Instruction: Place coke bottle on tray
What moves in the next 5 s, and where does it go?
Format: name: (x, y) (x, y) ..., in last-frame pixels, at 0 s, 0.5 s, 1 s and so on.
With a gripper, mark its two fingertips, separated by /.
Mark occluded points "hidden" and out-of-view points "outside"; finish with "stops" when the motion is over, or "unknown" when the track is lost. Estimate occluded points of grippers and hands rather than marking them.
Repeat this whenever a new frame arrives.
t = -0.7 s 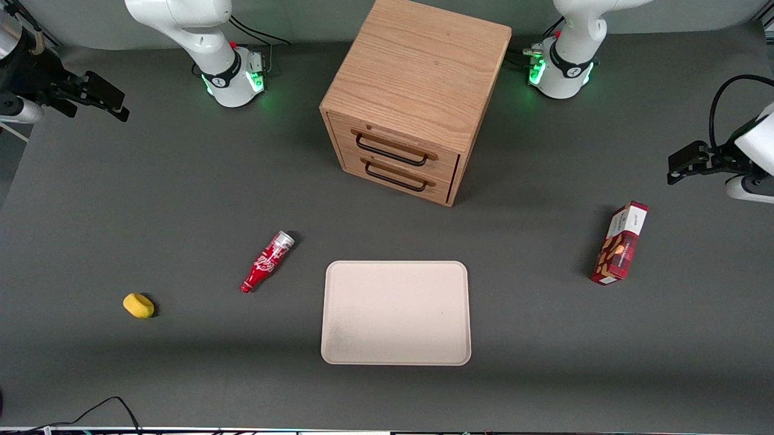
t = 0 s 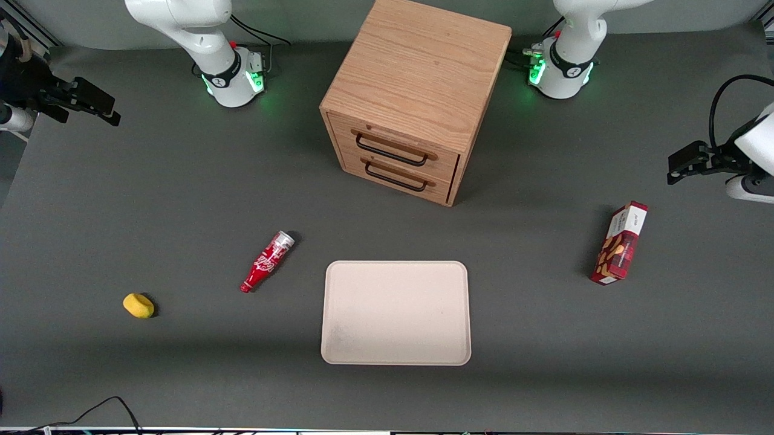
red coke bottle: (269, 260) (269, 260) (269, 260) (269, 260) (269, 260) (269, 260) (265, 259) (233, 248) (218, 246) (280, 275) (330, 299)
gripper: (70, 119)/(118, 122) (102, 133)/(145, 140) (207, 207)/(240, 224) (235, 239)/(262, 258) (250, 250)/(275, 268) (259, 253)/(280, 269) (262, 256)/(276, 266) (211, 248)/(232, 253) (218, 242)/(242, 242) (297, 282)/(317, 281) (326, 300)/(344, 299)

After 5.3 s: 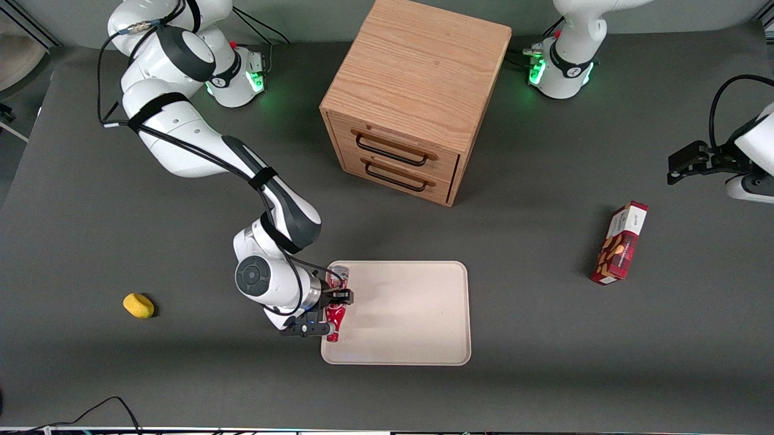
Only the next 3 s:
red coke bottle: (336, 302) (338, 302) (344, 302) (352, 302) (365, 301) (379, 300) (389, 298)
gripper: (331, 302)/(349, 301) (326, 304)/(355, 301) (323, 307)/(354, 303) (290, 298)/(328, 294) (160, 216)/(209, 221) (96, 158)/(141, 167) (115, 151)/(155, 159)

